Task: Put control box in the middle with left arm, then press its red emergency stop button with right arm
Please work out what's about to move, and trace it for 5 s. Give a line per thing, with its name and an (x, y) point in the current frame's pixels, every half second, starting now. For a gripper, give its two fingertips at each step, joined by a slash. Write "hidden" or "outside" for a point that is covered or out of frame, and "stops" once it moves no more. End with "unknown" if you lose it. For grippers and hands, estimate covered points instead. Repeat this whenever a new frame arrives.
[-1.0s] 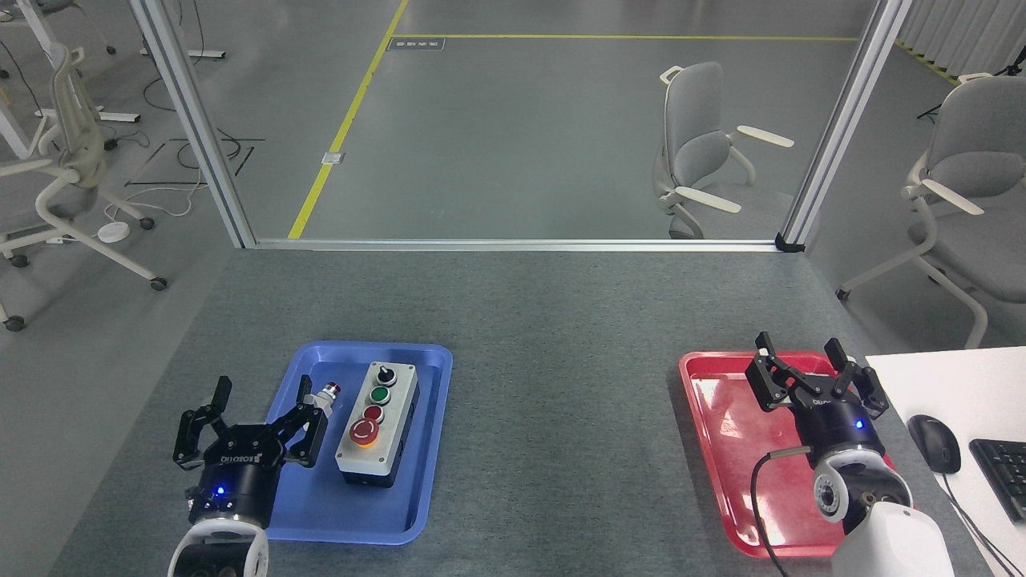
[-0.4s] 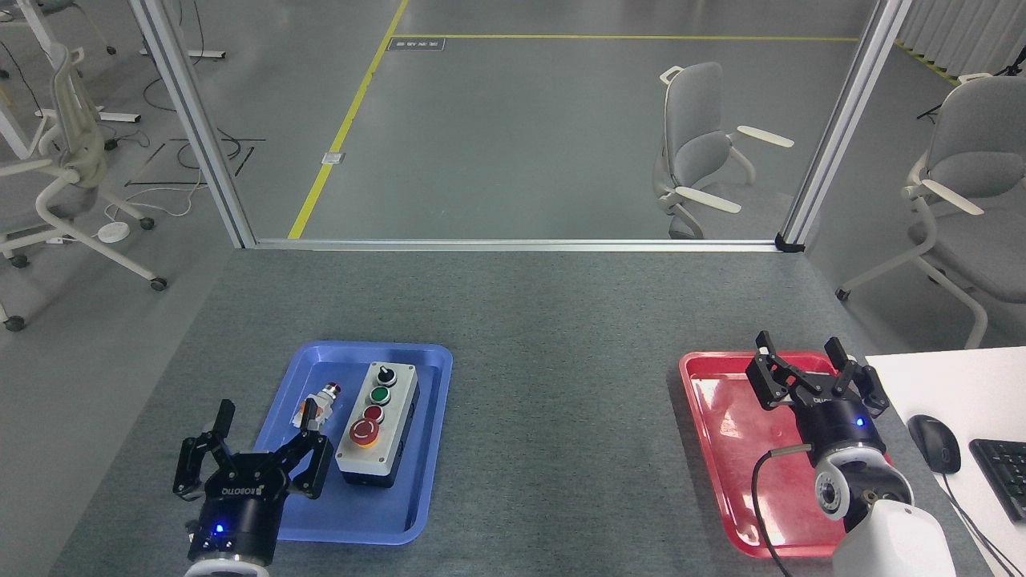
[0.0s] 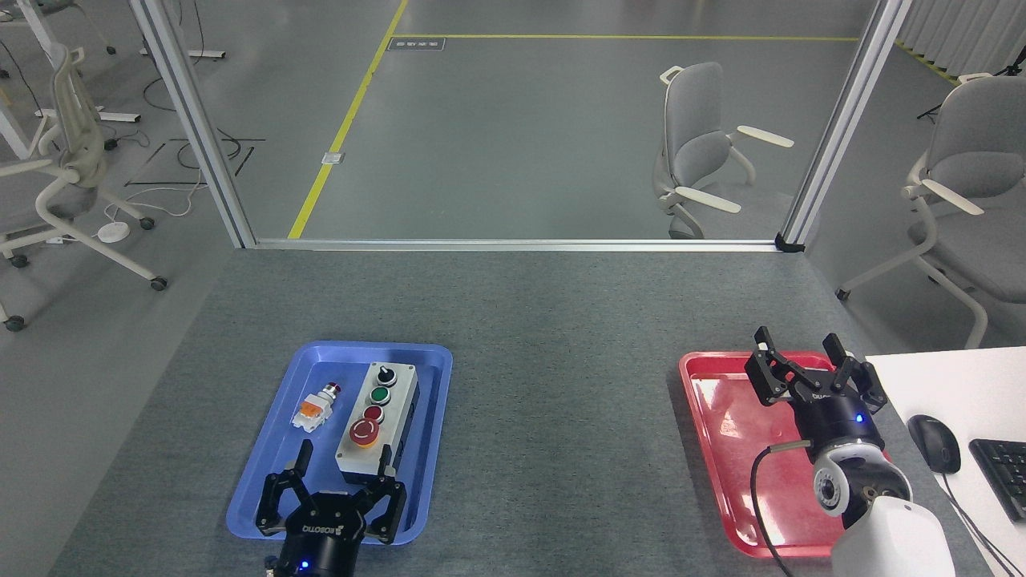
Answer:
grey control box with buttons: (378, 423) (378, 423) (378, 423) (378, 423) (378, 423) (377, 415) (378, 371) (504, 379) (579, 428) (604, 452) (596, 446)
robot's left gripper: (308, 441)/(380, 443) (329, 439)/(395, 441) (329, 437)/(393, 440) (328, 438)/(391, 439) (332, 435)/(393, 434) (366, 420)/(366, 420) (363, 378)/(363, 378) (487, 385)/(487, 385) (569, 431)/(569, 431) (594, 453)/(594, 453) (583, 445)/(583, 445)

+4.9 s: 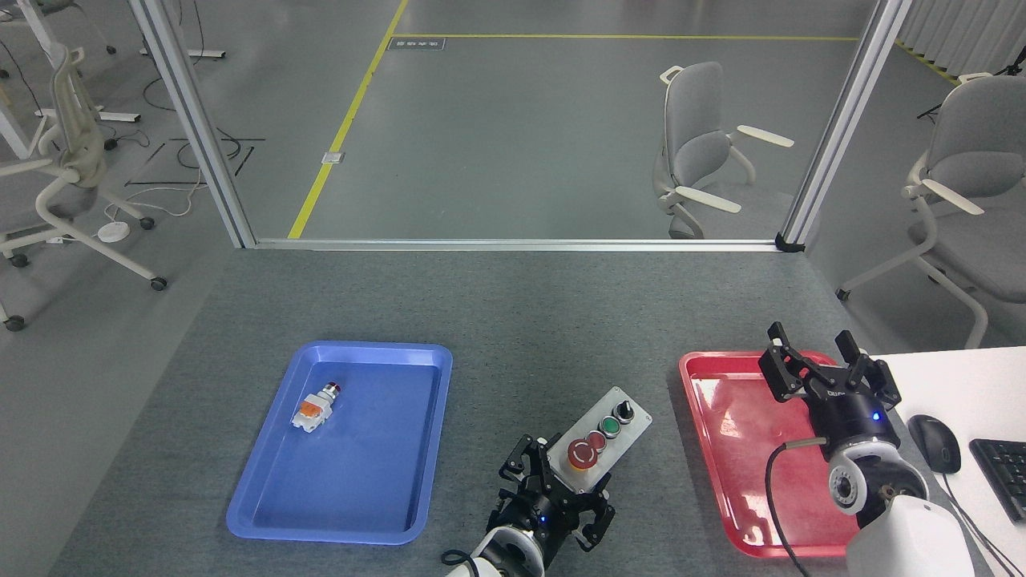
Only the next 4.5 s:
grey control box with buttons: (598, 446) (587, 449) (579, 453) stops
robot's left gripper: (586, 445)/(586, 445) (548, 442)/(587, 473) (544, 443)/(595, 481) (500, 466)/(553, 505) (382, 444)/(445, 473) (226, 362)/(301, 361) (184, 362)/(257, 351) (178, 350)/(245, 342) (184, 355)/(251, 347) (187, 363)/(253, 355)
robot's right gripper: (837, 329)/(774, 324) (836, 329)/(774, 324) (830, 328)/(768, 325) (791, 317)/(765, 318) (670, 323)/(670, 323) (557, 380)/(557, 380) (541, 430)/(541, 430) (548, 451)/(548, 451) (576, 423)/(545, 470) (676, 293)/(633, 306)

